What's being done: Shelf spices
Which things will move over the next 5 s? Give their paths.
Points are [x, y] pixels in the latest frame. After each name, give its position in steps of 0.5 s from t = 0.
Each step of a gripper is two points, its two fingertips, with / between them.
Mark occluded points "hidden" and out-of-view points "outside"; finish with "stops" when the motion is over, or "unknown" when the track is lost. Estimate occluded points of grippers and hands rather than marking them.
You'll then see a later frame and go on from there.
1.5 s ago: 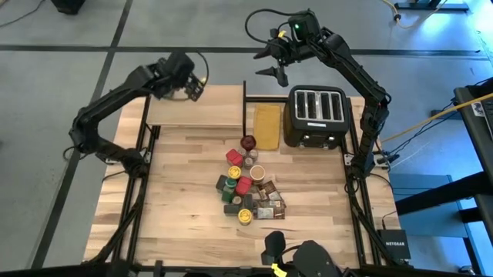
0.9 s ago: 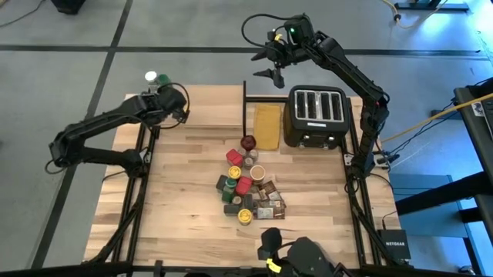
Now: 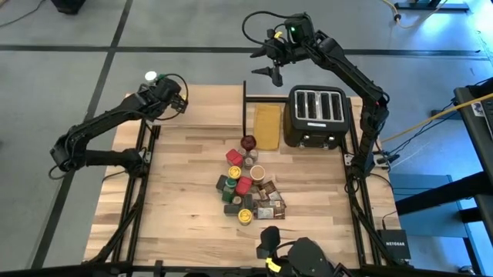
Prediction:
robot's left gripper: [161, 90]/[174, 95] [165, 92]/[177, 97] [165, 90]/[177, 95] [176, 92]/[188, 99] [204, 119]/[209, 132] [220, 152]/[221, 166] [228, 178]/[227, 192] stops
robot's right gripper: [252, 71]/[251, 57] [252, 71]/[251, 57] [252, 71]/[251, 57] [254, 75]/[253, 61] [260, 111]/[255, 99] [258, 136]/[253, 124] [259, 171]/[254, 156] [263, 197]/[258, 180] [268, 207]/[263, 189] [264, 210]/[260, 193] [263, 212]/[258, 196]

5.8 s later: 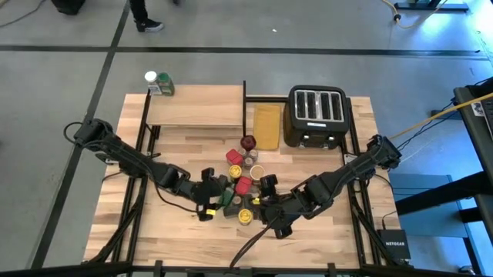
green-capped spice bottle: [227, 196] [226, 198] [226, 200] [225, 202] [221, 220] [219, 230] stops
robot's left gripper: [225, 191]/[225, 205] [217, 189]/[220, 202] [221, 194]/[224, 206] [217, 199]/[220, 212] [205, 203]/[208, 215] [209, 205]/[211, 217] [218, 207]/[217, 221] [225, 211]/[218, 225] [225, 219]/[217, 231] [225, 221]/[216, 232] [226, 224]/[220, 233]

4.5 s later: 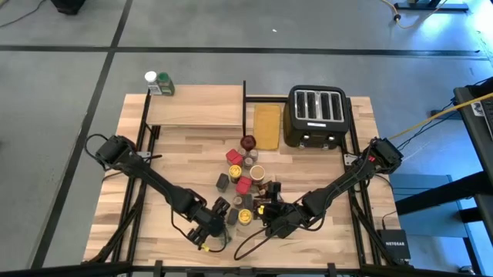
green-capped spice bottle: [219, 230] [220, 228] [216, 219] [208, 205] [212, 198] [219, 202] [221, 202] [229, 211] [237, 222] [246, 233] hidden
robot's left gripper: [225, 221]/[216, 232] [226, 224]/[220, 233] [217, 214]/[216, 225] [207, 199]/[211, 209] [210, 195]/[215, 205] [218, 197]/[222, 207] [220, 196]/[225, 206] [221, 197]/[226, 209] [208, 189]/[212, 205] stops
robot's right gripper: [254, 211]/[255, 197] [254, 210]/[255, 197] [254, 211]/[255, 197] [246, 214]/[247, 200] [229, 203]/[229, 188] [226, 208]/[223, 192] [226, 206]/[223, 194] [226, 206]/[224, 194] [230, 211]/[226, 199] [248, 243]/[240, 231] [254, 244]/[248, 234]

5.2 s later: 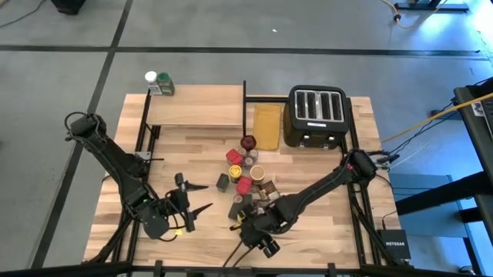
robot's left gripper: [209, 187]/[213, 203] [210, 189]/[214, 204] [236, 212]/[234, 229] [249, 229]/[243, 244] [248, 228]/[242, 243] [249, 220]/[245, 235] [247, 228]/[242, 243] stops
robot's right gripper: [250, 243]/[243, 232] [253, 241]/[243, 221] [271, 247]/[268, 228] [261, 242]/[265, 225] [253, 228]/[258, 212] stops

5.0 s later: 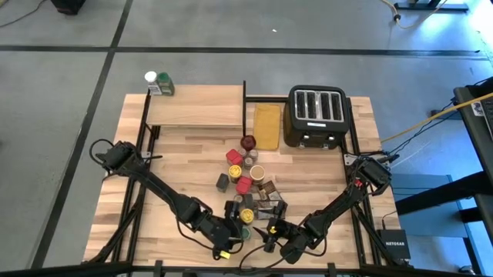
green-capped spice bottle: [244, 232] [244, 233] [241, 233] [229, 221] [208, 153] [198, 107] [197, 92] stops
black spice tin: hidden hidden hidden [233, 210] [230, 209] [224, 209] stops
black spice tin: [248, 202] [248, 201] [249, 201] [249, 201] [245, 199] [240, 195] [238, 193] [238, 191] stops
yellow-lidded jar: [246, 216] [247, 216] [248, 216] [247, 216] [241, 212] [233, 207] stops
red spice tin: [243, 185] [243, 185] [243, 185] [243, 185] [243, 184] [241, 180] [241, 178] [241, 176] stops
small brown-topped jar: [238, 199] [238, 199] [238, 199] [238, 199] [235, 199] [230, 197] stops
white-rimmed tan jar: [257, 174] [257, 174] [257, 174] [257, 174] [257, 174] [256, 170] [255, 166] stops
robot's left gripper: [247, 225]/[244, 240] [251, 226]/[250, 241] [251, 228]/[250, 239] [237, 223]/[234, 235] [213, 139]/[214, 151] [200, 96]/[202, 107] [198, 84]/[201, 92] [197, 80]/[200, 88] [192, 64]/[197, 73] [197, 76]/[201, 87] [200, 97]/[204, 108]
robot's right gripper: [253, 226]/[259, 210] [253, 226]/[259, 210] [253, 226]/[259, 210] [253, 226]/[259, 210] [248, 219]/[254, 204] [240, 206]/[242, 191] [239, 204]/[239, 189] [237, 200]/[238, 185] [244, 196]/[245, 181] [250, 186]/[251, 170] [244, 159]/[246, 143]

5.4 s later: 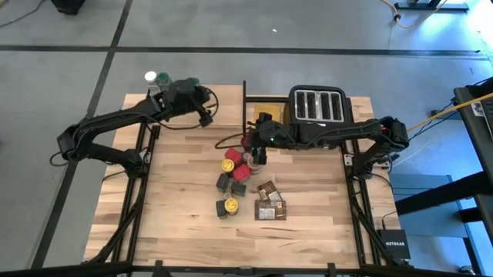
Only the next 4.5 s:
green-capped spice bottle: [196, 89] [195, 88] [192, 86] [190, 85] [187, 85] [185, 85] [183, 85] hidden hidden hidden
robot's left gripper: [212, 94]/[217, 104] [205, 97]/[211, 106] [193, 93]/[200, 102] [211, 86]/[217, 96] [212, 72]/[217, 82] [200, 73]/[206, 82] [196, 76]/[201, 85] [191, 78]/[196, 87] [185, 77]/[191, 86] [191, 70]/[198, 79]

